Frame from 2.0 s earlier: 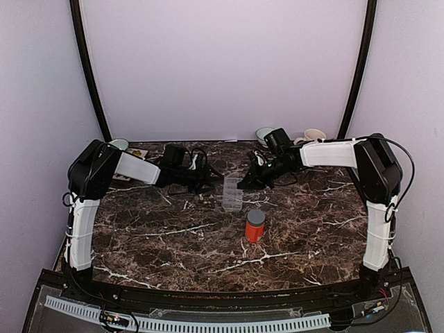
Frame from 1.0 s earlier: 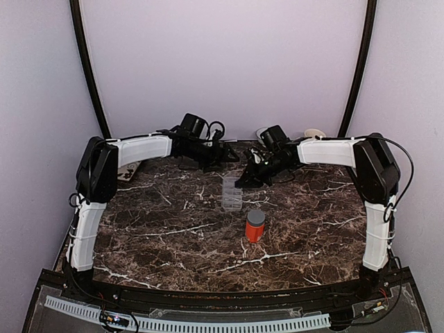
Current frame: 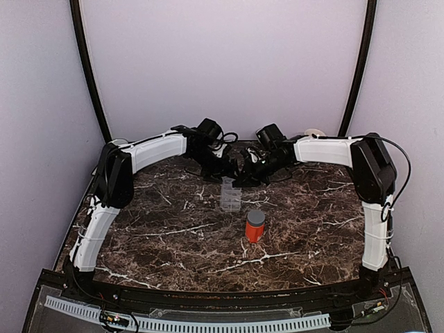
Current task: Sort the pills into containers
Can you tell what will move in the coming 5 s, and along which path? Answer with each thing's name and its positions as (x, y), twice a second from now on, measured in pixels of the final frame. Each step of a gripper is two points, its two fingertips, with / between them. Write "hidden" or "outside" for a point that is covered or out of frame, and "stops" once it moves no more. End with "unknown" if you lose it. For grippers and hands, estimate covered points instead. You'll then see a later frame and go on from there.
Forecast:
clear plastic pill organizer: (230, 194) (229, 197) (230, 198) (230, 199) (230, 199) (230, 199) (230, 199) (229, 199) (227, 199) (220, 199) (219, 199)
robot's left gripper: (222, 182)/(240, 180) (221, 183)/(238, 181) (220, 183)/(235, 182) (220, 183)/(234, 182) (219, 183)/(235, 182) (219, 183)/(235, 182) (219, 183)/(236, 182) (217, 183)/(234, 183) (217, 184)/(230, 184) stops
robot's right gripper: (235, 185)/(235, 185) (235, 187)/(235, 187) (232, 186)/(237, 188) (236, 190)/(241, 192) (241, 187)/(243, 188) (241, 191)/(241, 191) (235, 191)/(238, 193) (231, 194)/(235, 196) (229, 193)/(234, 196) (230, 198)/(235, 201) (229, 199)/(234, 202)

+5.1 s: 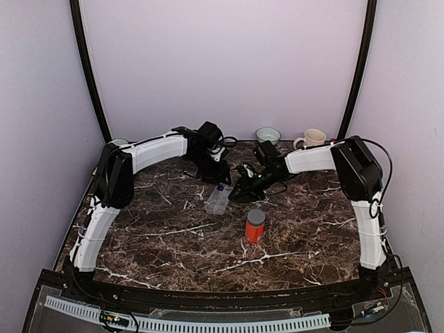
robot's left gripper: (219, 185)/(230, 185) (220, 185)/(230, 184) (220, 184)/(231, 184) (221, 184)/(231, 184) (217, 185)/(228, 185) (209, 184)/(220, 185) (200, 194)/(211, 195) (196, 197)/(208, 199) (191, 197)/(205, 199) (184, 195)/(200, 198) (184, 192)/(200, 196)
robot's right gripper: (230, 198)/(234, 201) (232, 192)/(232, 192) (227, 195)/(227, 195) (227, 201)/(227, 201) (227, 201)/(227, 201) (227, 201)/(227, 201) (228, 201)/(228, 201) stops

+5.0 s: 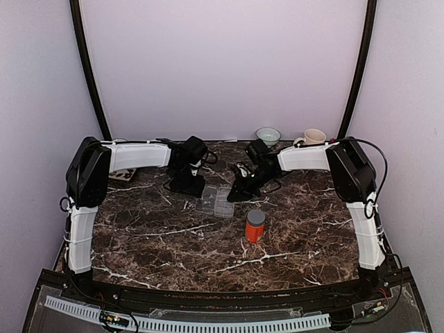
robot's left gripper: (183, 192)/(200, 196) (187, 183)/(205, 186) (184, 168)/(203, 171) (152, 153)/(177, 149) (148, 164)/(173, 160) (152, 176)/(177, 175) (152, 180)/(176, 180) stops
robot's right gripper: (229, 199)/(231, 200) (226, 191)/(230, 193) (223, 180)/(232, 182) (244, 131)/(256, 129) (251, 135)/(274, 134) (244, 178)/(272, 174) (239, 201)/(268, 196) (242, 222)/(269, 214) (243, 231)/(267, 222) (247, 228)/(264, 222) (248, 228)/(263, 222)

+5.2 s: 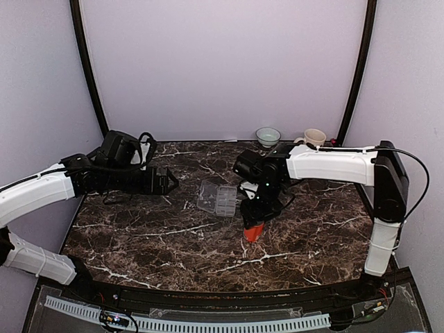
orange pill bottle with grey cap: (254, 225) (238, 207) (221, 192) (213, 192) (210, 193) (207, 194) stops
robot's left gripper: (155, 184)/(178, 184) (176, 190)/(194, 188) (191, 191)/(203, 191) (200, 190)/(205, 191) (203, 194)/(204, 195) (203, 198)/(202, 198) stops
robot's right gripper: (247, 227)/(261, 222) (231, 203)/(245, 200) (216, 188)/(230, 187) (209, 186)/(222, 187) (207, 188)/(219, 190) (205, 187)/(216, 191) (203, 185)/(213, 189) stops

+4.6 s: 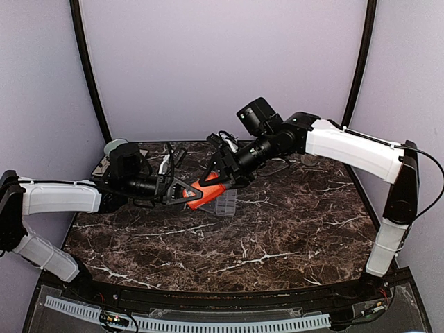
robot's left gripper: (202, 196)/(200, 196) (202, 196)/(200, 196) (201, 196)/(200, 196) (201, 197)/(199, 196) (197, 195)/(196, 194) (196, 201)/(195, 200) (196, 200)/(195, 199) (197, 199)/(195, 198) (197, 199)/(196, 198) (202, 193)/(199, 190) (204, 191)/(198, 187)
robot's right gripper: (201, 184)/(214, 189) (201, 184)/(214, 189) (200, 183)/(215, 189) (202, 181)/(217, 187) (208, 179)/(223, 186) (212, 177)/(226, 184) (212, 180)/(224, 187) (212, 180)/(221, 186) (212, 180)/(220, 186) (218, 175)/(226, 177) (221, 176)/(229, 172)

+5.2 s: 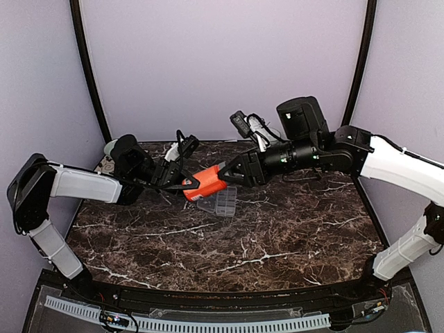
orange pill bottle with grey cap: (207, 182) (208, 175) (207, 172) (206, 166) (203, 172) (202, 177) (204, 182) (206, 182) (209, 181) (211, 181) (217, 178)
robot's left gripper: (205, 189)/(197, 184) (206, 186)/(199, 178) (205, 182)/(198, 173) (202, 173)/(200, 171) (197, 179)/(201, 184) (194, 182)/(199, 190) (196, 182)/(200, 191) (198, 185)/(202, 194) (201, 183)/(206, 192) (203, 182)/(208, 190) (210, 181)/(215, 188)
robot's right gripper: (220, 176)/(230, 170) (229, 182)/(238, 174) (234, 186)/(245, 174) (234, 161)/(252, 161) (224, 157)/(238, 170) (221, 158)/(234, 173) (219, 167)/(231, 181) (217, 172)/(224, 182) (219, 169)/(226, 179) (221, 168)/(228, 178) (227, 166)/(235, 174)

